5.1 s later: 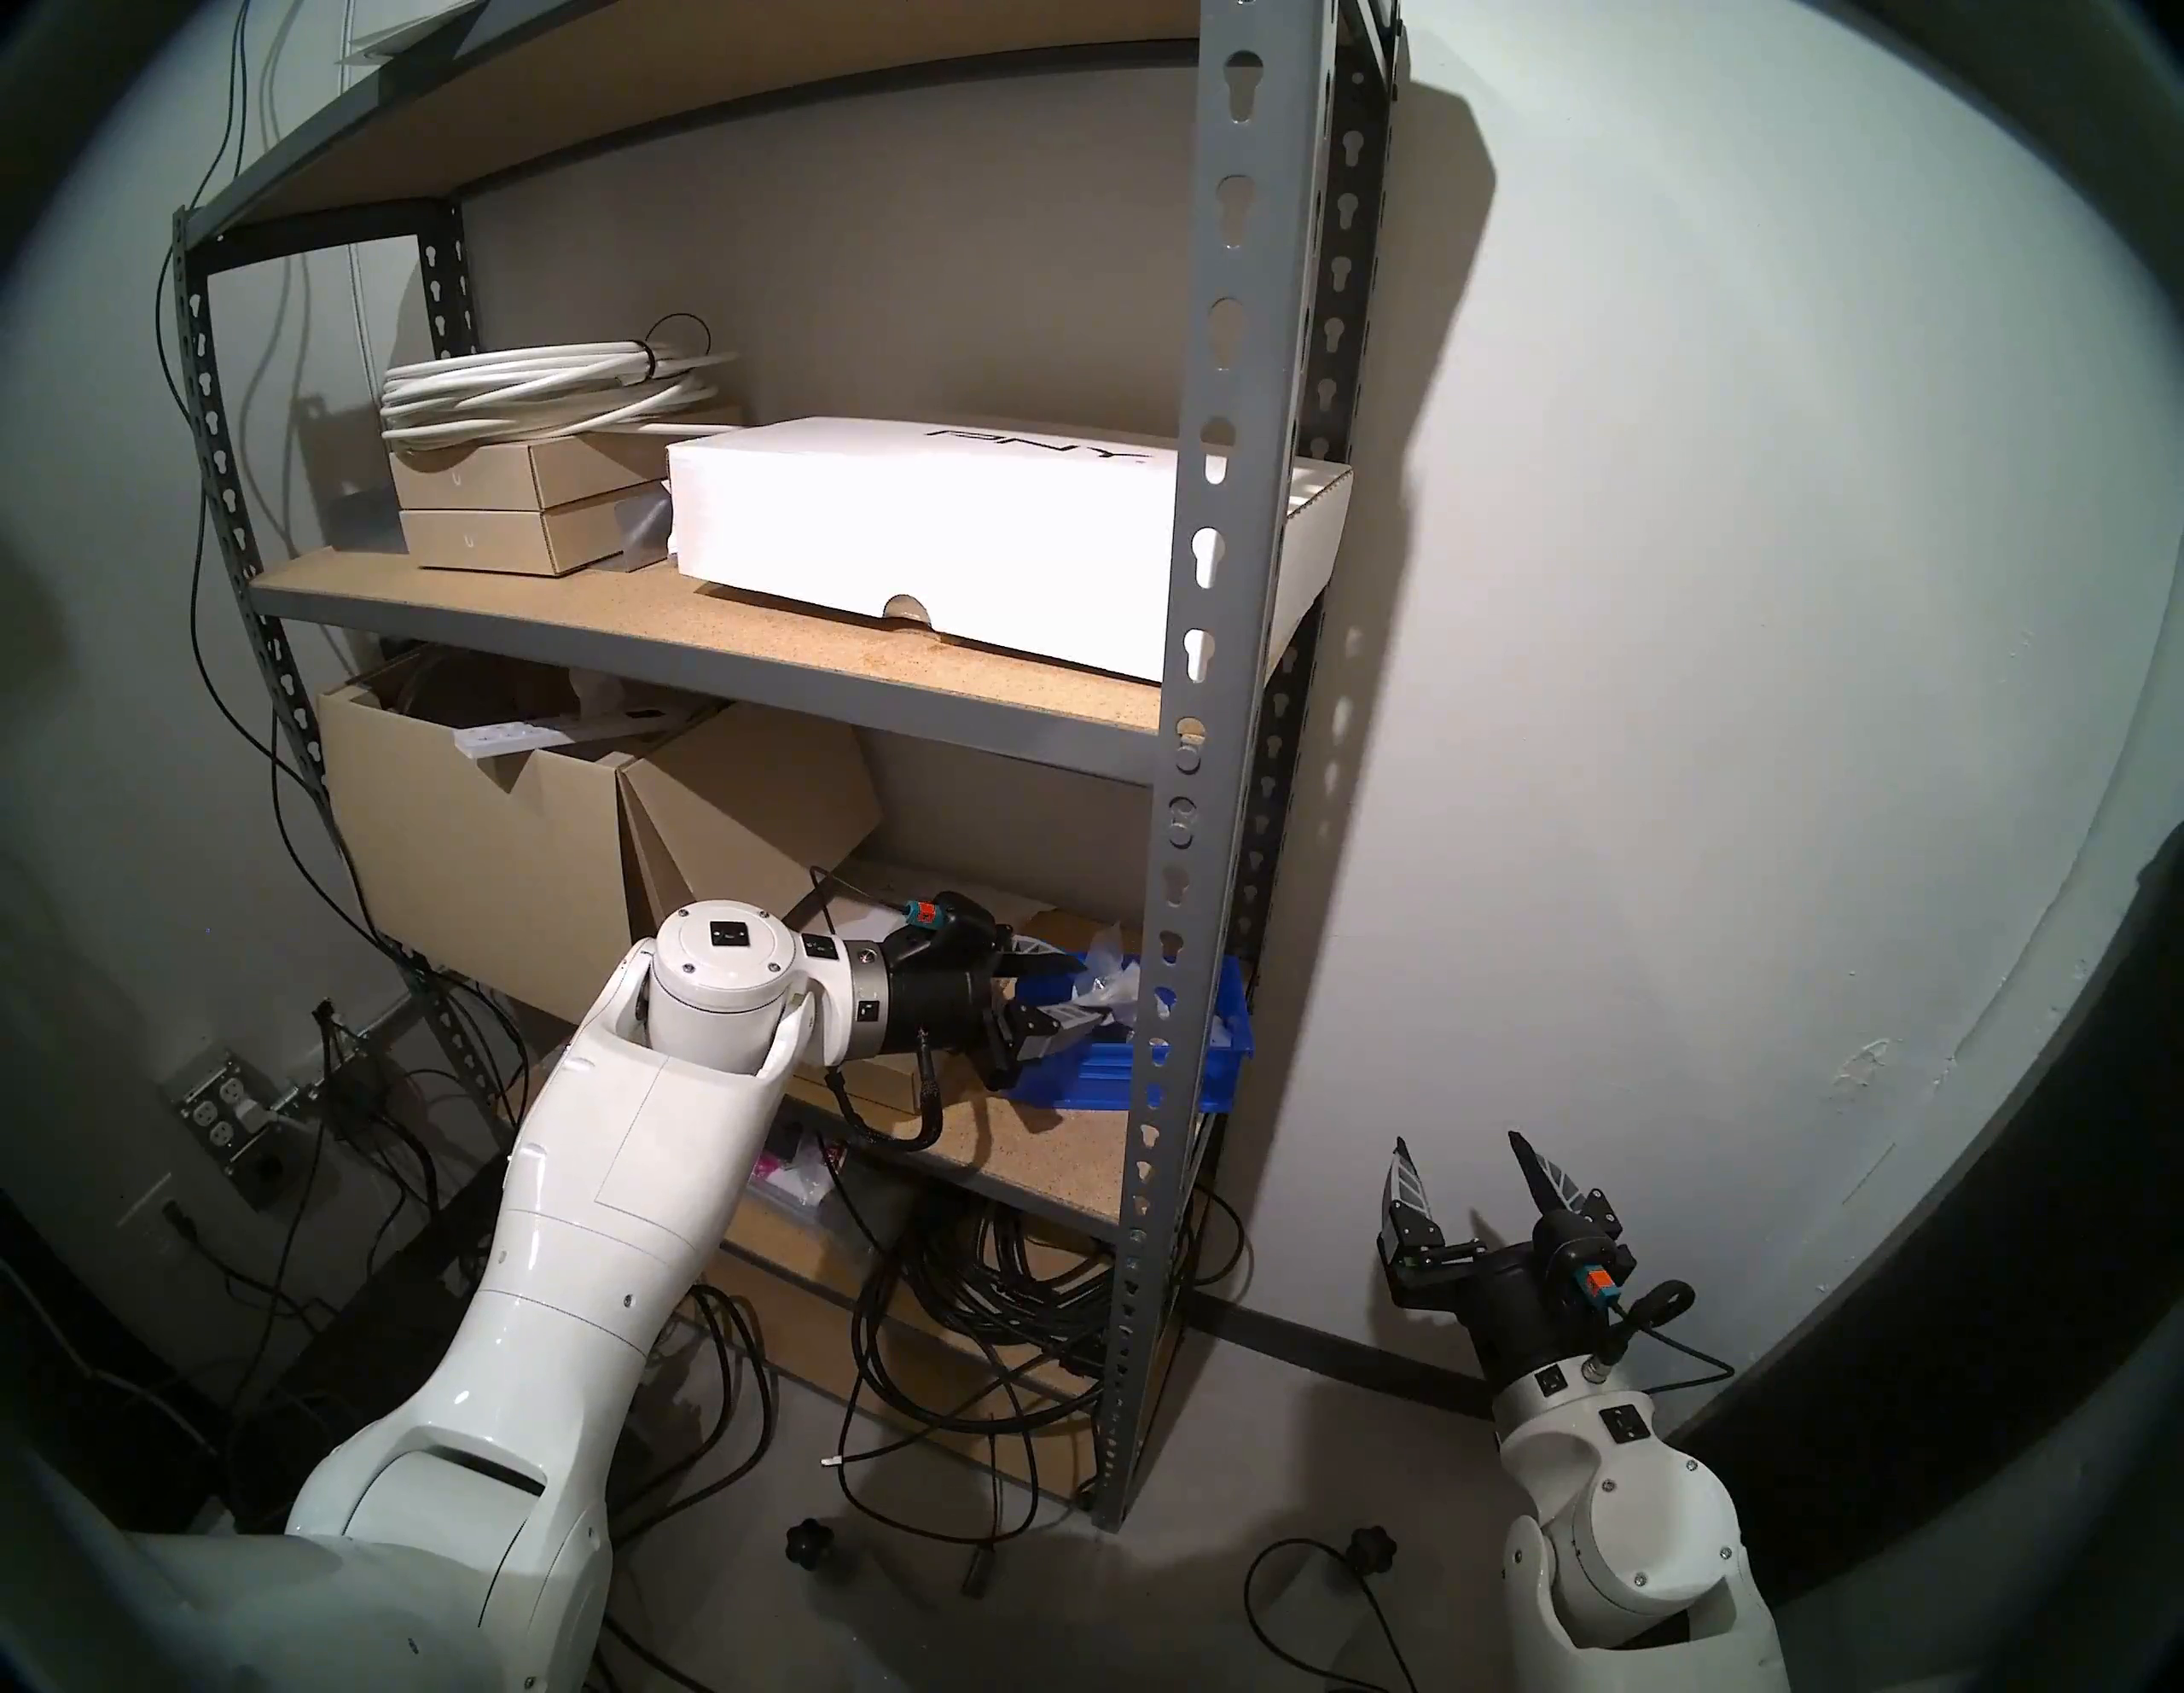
robot's left gripper: (1087, 974)/(1100, 996) (1074, 940)/(1112, 1001) (1039, 932)/(1083, 1006) (1026, 977)/(1065, 1058) (1034, 997)/(1069, 1077) (1046, 1004)/(1079, 1082) (1062, 1013)/(1086, 1069) (1065, 1017)/(1089, 1073) (1035, 988)/(1066, 1060) (1053, 1013)/(1082, 1086) (1076, 1022)/(1104, 1094)

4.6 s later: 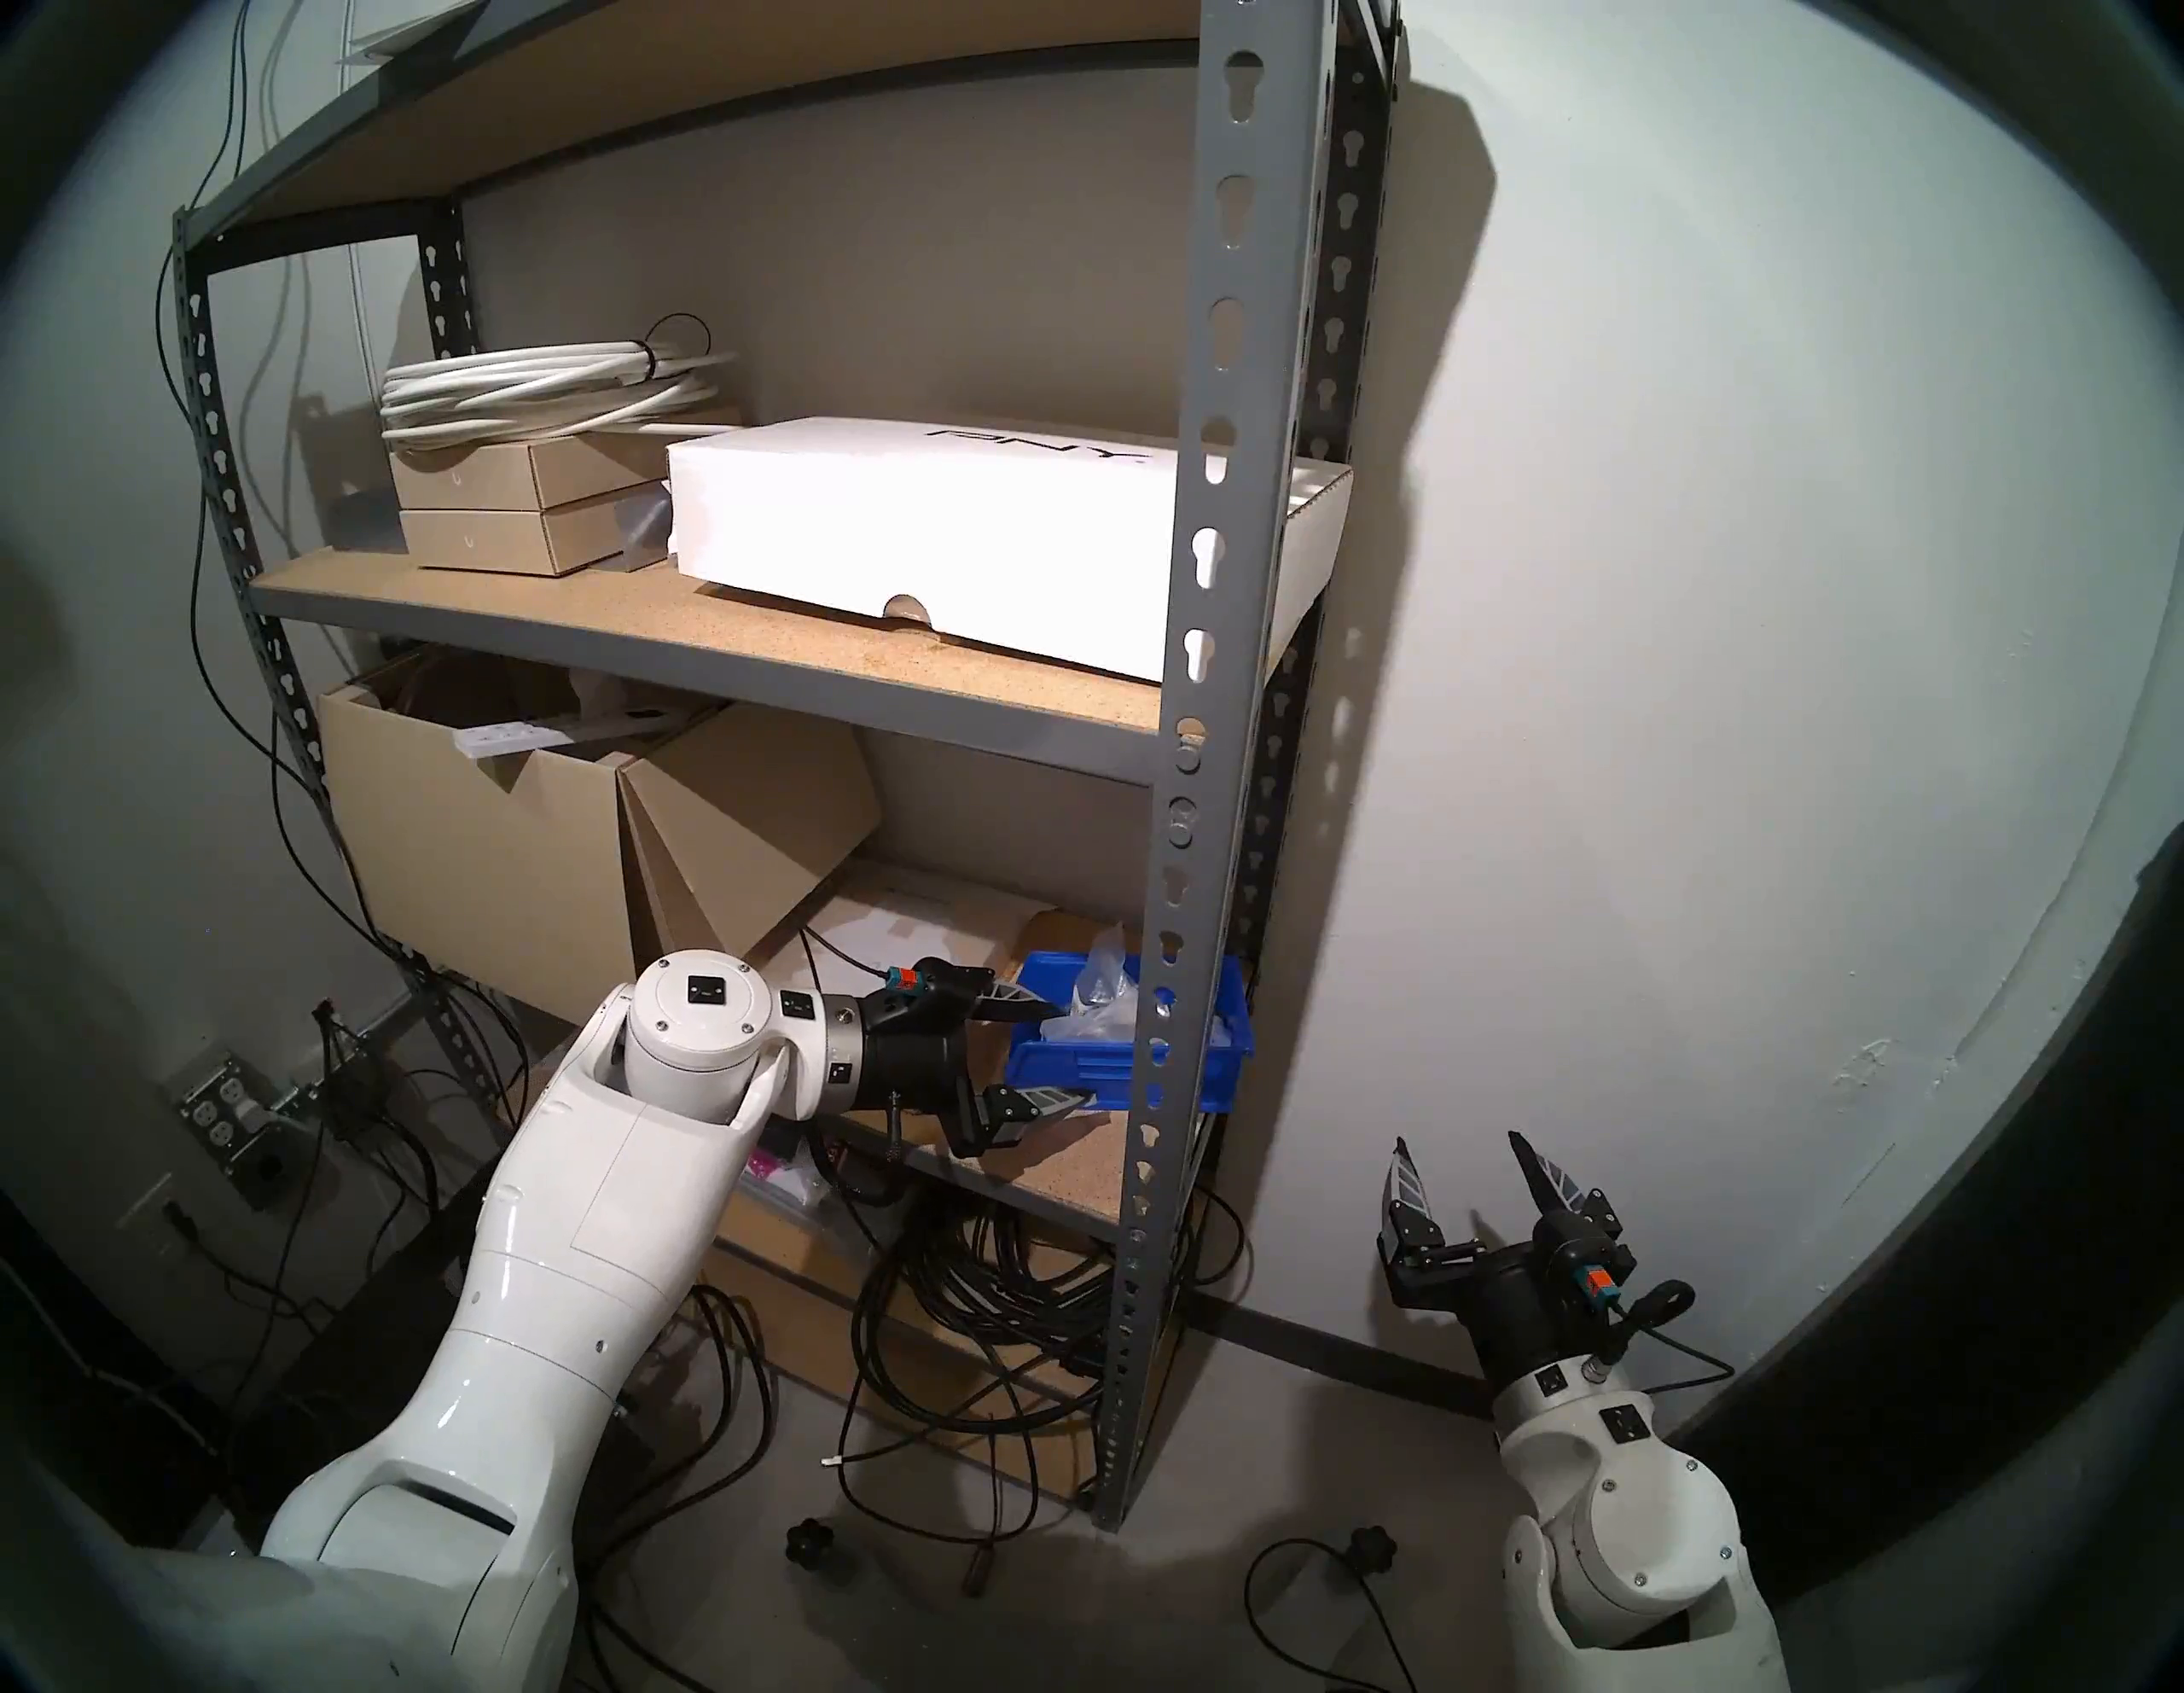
clear labeled bag of black parts: (1106, 997) (1107, 997) (1109, 997) (1106, 993) (1097, 985) (1093, 975) (1088, 973) (1081, 959) (1056, 929) (1002, 905) (940, 880)
small clear bag with blue parts: (1089, 1017) (1090, 1017) (1092, 1017) (1092, 1017) (1089, 1012) (1089, 1002) (1089, 1000) (1089, 986) (1075, 952) (1031, 920) (972, 892)
blue plastic case: (1130, 1031) (1131, 1031) (1133, 1031) (1130, 1031) (1121, 1028) (1119, 1027) (1115, 1029) (1104, 1014) (1073, 974) (1021, 938) (962, 909)
robot's left gripper: (1060, 1013)/(1088, 1086) (1077, 1023)/(1105, 1095) (1089, 1020)/(1112, 1082) (1093, 1036)/(1106, 1069) (1095, 1042)/(1102, 1056) (1103, 1025)/(1109, 1036) (1100, 1019)/(1107, 1030) (1102, 1018)/(1110, 1030) (1083, 972)/(1093, 985) (1028, 934)/(1038, 946) (968, 908)/(980, 918)

